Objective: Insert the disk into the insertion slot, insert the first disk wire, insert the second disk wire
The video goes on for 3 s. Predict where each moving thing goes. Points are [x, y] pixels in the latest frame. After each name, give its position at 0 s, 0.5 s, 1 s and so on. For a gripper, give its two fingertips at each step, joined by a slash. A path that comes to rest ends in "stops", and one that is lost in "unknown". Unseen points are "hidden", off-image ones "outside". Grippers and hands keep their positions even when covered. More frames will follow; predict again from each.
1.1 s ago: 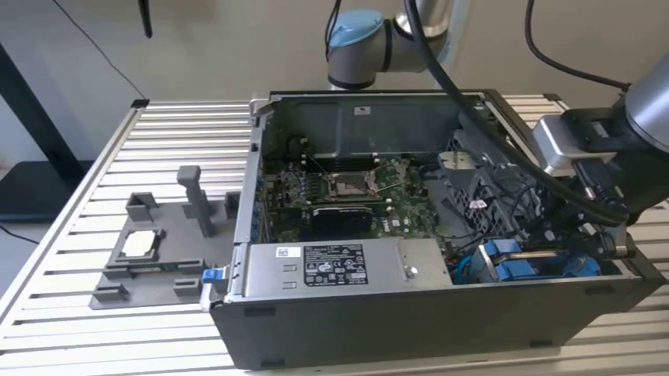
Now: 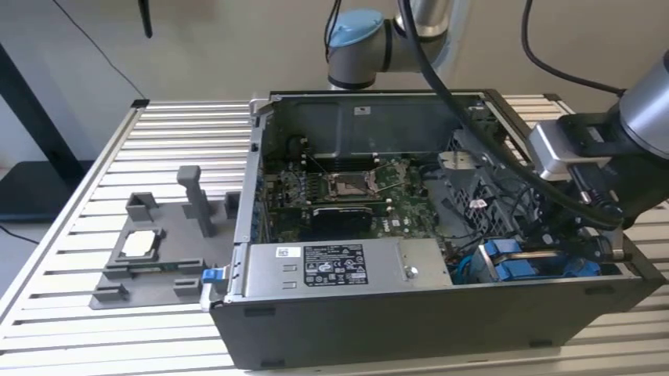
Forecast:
gripper: [532, 235]/[534, 240] [532, 236]/[533, 240] [531, 234]/[534, 242] [533, 228]/[538, 239] [542, 216]/[547, 227] [546, 211]/[551, 222] [548, 208]/[553, 219]

